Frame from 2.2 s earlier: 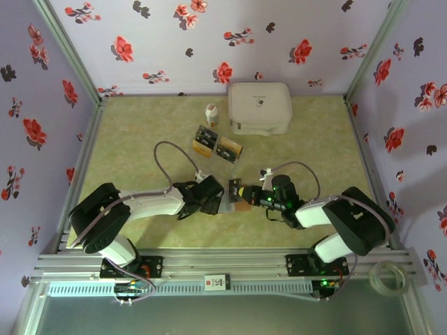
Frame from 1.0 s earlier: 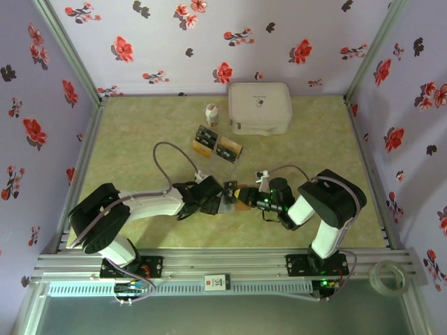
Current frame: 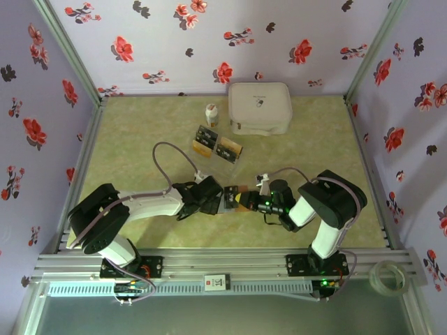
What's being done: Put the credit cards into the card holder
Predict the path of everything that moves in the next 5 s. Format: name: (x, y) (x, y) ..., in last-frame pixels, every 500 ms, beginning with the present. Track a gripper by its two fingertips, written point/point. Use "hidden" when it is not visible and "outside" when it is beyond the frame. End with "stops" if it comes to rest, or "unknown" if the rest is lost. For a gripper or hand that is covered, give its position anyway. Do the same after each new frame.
robot's left gripper: (189, 195)/(213, 202) (189, 195)/(213, 202) (189, 195)/(213, 202) (189, 196)/(213, 202) (188, 195)/(212, 201) (181, 195)/(205, 198) (180, 195)/(204, 198) (178, 198)/(203, 202) stops
robot's right gripper: (237, 198)/(237, 198) (238, 199)/(238, 199) (238, 200)/(238, 200) (237, 201)/(237, 201) (232, 199)/(236, 200) (231, 195)/(241, 197) (237, 193)/(249, 193) (248, 193)/(248, 193) (250, 194)/(250, 194) (249, 196)/(249, 196) (244, 196)/(244, 196)

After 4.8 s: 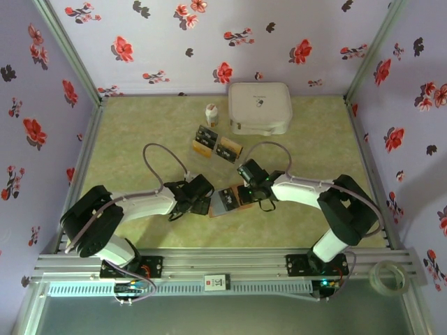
black VIP credit card: (228, 200) (228, 200) (228, 200) (227, 200) (221, 202) (217, 203) stops
robot's left gripper: (179, 198)/(203, 203) (179, 198)/(203, 203) (179, 198)/(203, 203) (179, 198)/(203, 203) (179, 198)/(203, 203) (170, 196)/(194, 199) (170, 199)/(195, 202) (172, 198)/(196, 202) (176, 194)/(200, 197) (180, 196)/(204, 197) (183, 196)/(207, 196)
robot's right gripper: (244, 196)/(244, 196) (245, 193)/(245, 193) (242, 195)/(242, 195) (235, 196)/(235, 196) (226, 200)/(226, 200) (226, 195)/(226, 195) (225, 195)/(225, 195) (222, 198)/(222, 198) (233, 183)/(245, 182) (252, 185)/(267, 185) (251, 189)/(256, 189)

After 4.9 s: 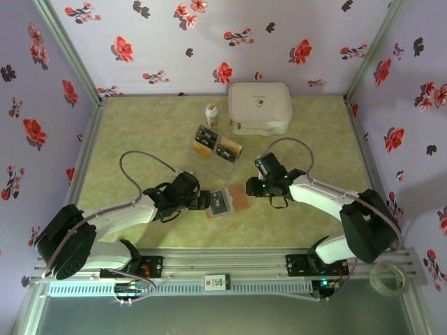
black VIP credit card: (218, 203) (210, 204) (206, 205) (204, 206) (206, 204) (218, 203) hidden (221, 202) (221, 202) hidden hidden
brown leather card holder: (226, 202) (219, 203) (215, 204) (213, 204) (214, 203) (218, 203) stops
robot's left gripper: (182, 196)/(205, 197) (188, 197)/(210, 197) (188, 200)/(211, 200) (191, 198)/(213, 198) (194, 193)/(215, 193) (213, 186)/(233, 186) (218, 191)/(238, 189) (217, 191)/(237, 188) (194, 177)/(214, 172) (170, 183)/(191, 176) (171, 187)/(193, 182)
robot's right gripper: (250, 188)/(259, 189) (251, 195)/(251, 195) (244, 196)/(244, 196) (243, 197)/(243, 197) (242, 198)/(242, 198) (240, 197)/(243, 197) (249, 186)/(267, 189) (264, 175)/(284, 178) (230, 195)/(235, 194) (213, 204)/(213, 204) (225, 206)/(225, 206)

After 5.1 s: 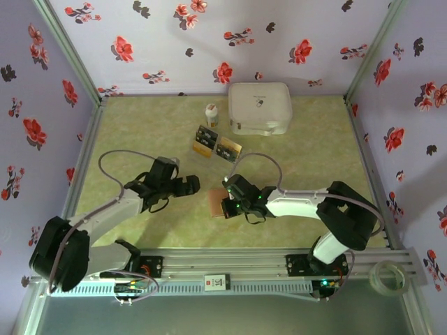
robot's left gripper: (174, 187)/(196, 183) (186, 189)/(208, 189) (190, 190)/(212, 191) (187, 190)/(210, 192) stops
robot's right gripper: (225, 207)/(225, 207) (222, 206)/(222, 206) (222, 206)/(222, 206) (224, 202)/(228, 201) (234, 192)/(242, 191) (235, 192)/(241, 191) (238, 192)/(238, 192) (232, 191)/(232, 191) (225, 192)/(225, 192) (221, 195)/(221, 195) (220, 196)/(220, 196)

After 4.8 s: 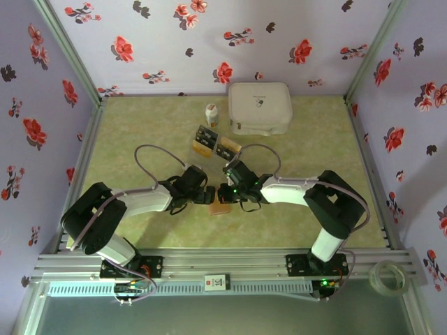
robot's left gripper: (186, 190)/(209, 192) (186, 190)/(209, 192) (186, 190)/(209, 192) (186, 190)/(209, 192) (186, 190)/(209, 192) (186, 190)/(209, 192) (186, 190)/(209, 192) (186, 190)/(209, 192) (184, 191)/(208, 192) (176, 191)/(200, 191) (166, 181)/(190, 179)
robot's right gripper: (220, 196)/(220, 196) (221, 195)/(221, 195) (220, 194)/(220, 194) (219, 195)/(219, 195) (218, 199)/(218, 199) (217, 200)/(217, 200) (219, 204)/(219, 204) (218, 204)/(218, 204) (215, 203)/(215, 203) (217, 204)/(224, 202) (233, 180)/(249, 177)

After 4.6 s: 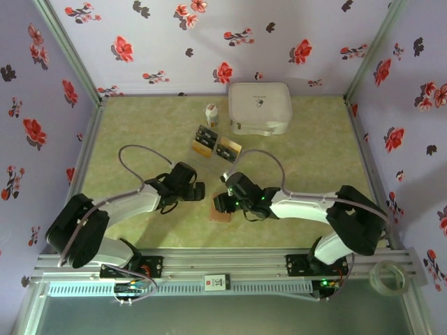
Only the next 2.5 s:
robot's left gripper: (175, 189)/(199, 189) (158, 175)/(182, 171) (116, 157)/(143, 150) (115, 167)/(140, 163) (118, 159)/(142, 155) (123, 157)/(148, 155)
robot's right gripper: (217, 202)/(225, 199) (243, 171)/(265, 170) (306, 148)/(331, 159) (310, 162)/(334, 170) (305, 153)/(328, 159) (303, 153)/(326, 158)

